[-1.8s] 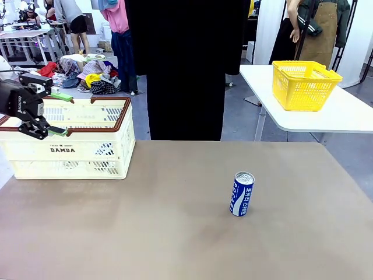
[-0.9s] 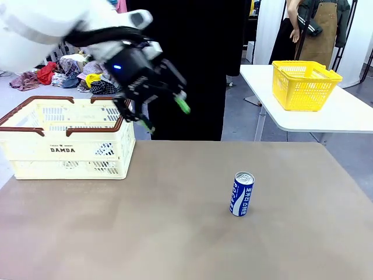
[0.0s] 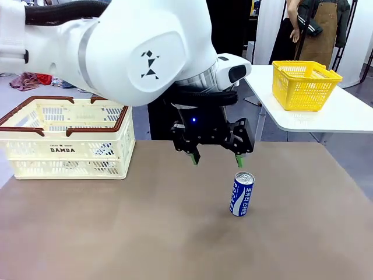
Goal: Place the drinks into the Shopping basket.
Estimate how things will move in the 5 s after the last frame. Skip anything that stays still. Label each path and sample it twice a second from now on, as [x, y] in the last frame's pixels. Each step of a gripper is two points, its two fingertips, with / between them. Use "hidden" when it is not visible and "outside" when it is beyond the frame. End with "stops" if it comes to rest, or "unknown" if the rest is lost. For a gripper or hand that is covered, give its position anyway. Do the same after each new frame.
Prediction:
robot's left gripper: [239, 165]/[200, 162] [252, 184]/[212, 177] [270, 194]/[232, 188] [276, 189]/[241, 183] [273, 188]/[239, 183] [264, 180]/[231, 176] [262, 188]/[230, 183] [260, 195]/[229, 190] [259, 194]/[229, 190] [257, 193]/[235, 191] [255, 193]/[236, 191]

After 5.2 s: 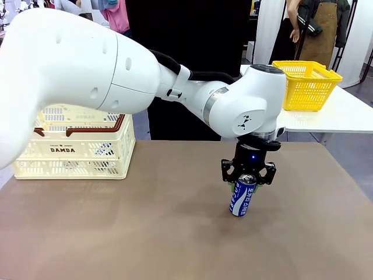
blue Pocari Sweat can: [242, 195] [247, 176] [251, 156] [245, 136] [213, 98] [135, 69] [76, 63] [59, 71] [66, 78] [81, 96] [79, 117]
robot's left gripper: [254, 193]/[235, 191] [267, 163]/[244, 163] [265, 147]/[240, 147] [266, 150]/[241, 149] [226, 86]/[206, 87] [144, 63]/[127, 66] [76, 62]/[57, 64] [69, 67]/[49, 71] [76, 74]/[56, 77] [89, 90]/[73, 93] [87, 115]/[70, 117]

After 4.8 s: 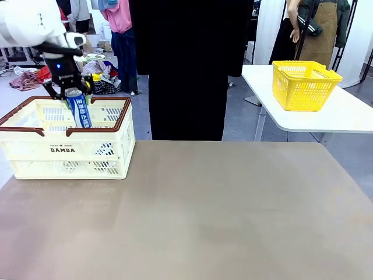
blue Pocari Sweat can: [79, 110] [78, 128] [85, 136] [87, 141] [89, 143] stops
robot's left gripper: [88, 105]/[71, 107] [86, 124]/[70, 127] [92, 133]/[77, 135] [95, 137]/[80, 138] [98, 134]/[77, 136] [95, 122]/[71, 125] [73, 78]/[49, 88] [9, 55]/[1, 84] [9, 59]/[12, 91] [5, 61]/[7, 92] [5, 61]/[7, 92]

